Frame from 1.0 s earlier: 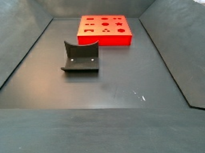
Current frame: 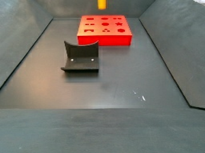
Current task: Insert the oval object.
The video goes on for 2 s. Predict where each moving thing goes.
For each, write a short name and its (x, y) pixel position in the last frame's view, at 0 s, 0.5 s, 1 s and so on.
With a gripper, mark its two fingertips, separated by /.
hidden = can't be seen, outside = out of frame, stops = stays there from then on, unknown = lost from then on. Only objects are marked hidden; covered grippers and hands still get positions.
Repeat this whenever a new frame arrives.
yellow oval peg: (102, 0) (101, 5) (102, 8) (104, 9) (105, 9)
robot gripper: outside outside (97, 5)/(106, 5) (99, 7)/(108, 7) (101, 8)/(110, 8)

